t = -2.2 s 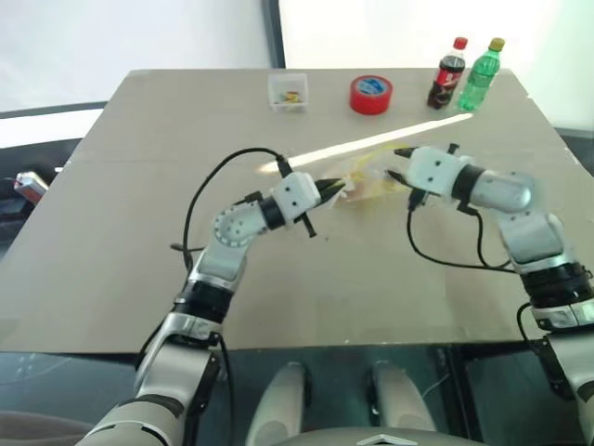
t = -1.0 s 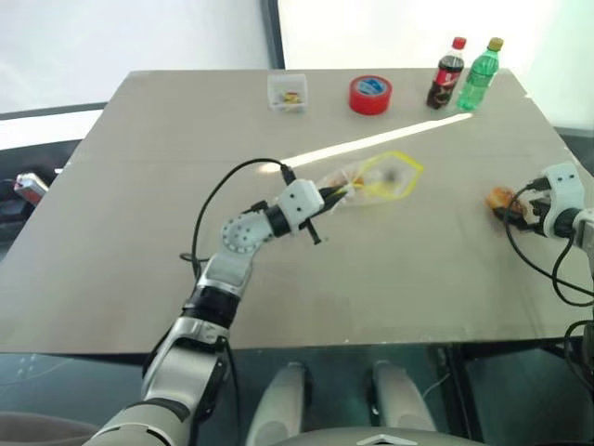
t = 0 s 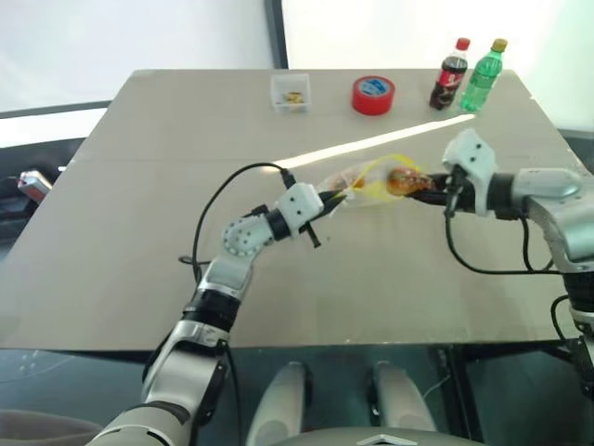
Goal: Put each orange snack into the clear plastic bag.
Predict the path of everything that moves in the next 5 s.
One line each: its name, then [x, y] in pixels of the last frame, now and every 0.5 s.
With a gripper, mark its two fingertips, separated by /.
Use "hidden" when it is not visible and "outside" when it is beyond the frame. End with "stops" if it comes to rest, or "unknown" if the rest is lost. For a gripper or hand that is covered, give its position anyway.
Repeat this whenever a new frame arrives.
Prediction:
clear plastic bag with yellow zipper: [372, 181] [370, 182] [368, 181] [373, 183] [371, 184] [374, 179] [381, 164] [388, 145] [379, 155] [384, 156] [407, 13]
round orange bread snack: [408, 182] [400, 173] [382, 184] [378, 190] [376, 190] [378, 188] [385, 178] [401, 160] [380, 165] [392, 169] hidden
oblong orange snack: [348, 183] [346, 183] [348, 184] [347, 184] [345, 183] [350, 185] [361, 180] [374, 167] [355, 167] [362, 173] hidden
yellow snack: [378, 190] [376, 190] [379, 189] [386, 190] [385, 190] [391, 186] [403, 173] [419, 152] [405, 164] [416, 170] hidden
left gripper: [343, 190]/[346, 195] [344, 190]/[348, 195] [353, 192]/[356, 197] [347, 191]/[351, 196] [346, 191]/[350, 196] [343, 182]/[347, 186] [343, 155]/[347, 160] [345, 125]/[350, 131] [337, 142]/[340, 146] [337, 132]/[340, 136] [343, 0]/[348, 1]
right gripper: [414, 176]/[404, 193] [407, 169]/[400, 183] [389, 175]/[381, 195] [425, 145]/[408, 187] [428, 170]/[420, 195] [422, 169]/[420, 174] [436, 144]/[434, 149] [454, 120]/[450, 126] [441, 132]/[439, 136] [450, 125]/[447, 129] [479, 0]/[477, 0]

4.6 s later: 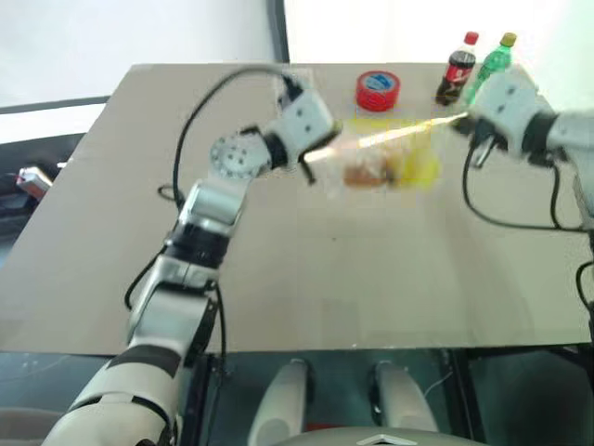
clear plastic bag with yellow zipper: [386, 155] [400, 47] [374, 185] [379, 182] [385, 179] [386, 176] [386, 180] [387, 184] [387, 185] [385, 183] [378, 174]
round orange bread snack: [396, 169] hidden [383, 181] [382, 184] [386, 181] [388, 180] [387, 183] [388, 186] [388, 187] [387, 187] [380, 185]
oblong orange snack: [365, 175] hidden [354, 179] [355, 180] [360, 180] [361, 181] [363, 185] [363, 188] [363, 189] [362, 188] [355, 183]
yellow snack: [420, 170] hidden [389, 188] [396, 190] [401, 185] [403, 184] [403, 186] [403, 189] [403, 189] [402, 188] [395, 183]
left gripper: [338, 127]/[341, 132] [341, 41]/[345, 43] [327, 198]/[334, 205] [320, 171]/[339, 184] [355, 168]/[357, 171] [352, 162]/[354, 166] [354, 165]/[356, 168] [355, 170]/[357, 173] [355, 170]/[357, 174] [351, 170]/[353, 173] [328, 163]/[329, 166]
right gripper: [453, 122]/[450, 126] [469, 38]/[468, 39] [436, 188]/[432, 198] [440, 171]/[430, 198] [387, 151]/[378, 183] [373, 150]/[367, 181] [365, 158]/[363, 179] [359, 165]/[358, 185] [364, 169]/[363, 186] [376, 171]/[376, 176] [434, 151]/[434, 156]

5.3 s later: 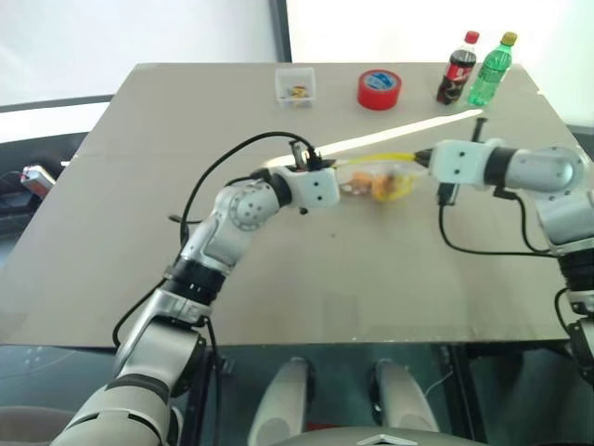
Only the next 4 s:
clear plastic bag with yellow zipper: [379, 177] [385, 178] [385, 179] [386, 180] [384, 181] [382, 181] [381, 180] [371, 174] [364, 178]
round orange bread snack: [381, 187] [383, 190] [383, 190] [384, 190] [384, 190] [384, 189] [384, 186] [375, 176] [370, 175]
oblong orange snack: [357, 183] [359, 187] [359, 187] [360, 187] [360, 186] [359, 185] [359, 183] [347, 172] [342, 172]
left gripper: [335, 161]/[337, 165] [347, 157]/[349, 163] [347, 159]/[349, 164] [348, 160]/[350, 165] [347, 162]/[348, 167] [345, 164]/[346, 169] [343, 163]/[345, 167] [327, 163]/[329, 168] [314, 177]/[321, 198]
right gripper: [414, 154]/[414, 160] [358, 158]/[356, 177] [355, 156]/[355, 176] [355, 155]/[355, 175] [375, 156]/[374, 171] [399, 158]/[398, 167] [420, 158]/[420, 163] [420, 164]/[420, 168] [427, 190]/[422, 204]

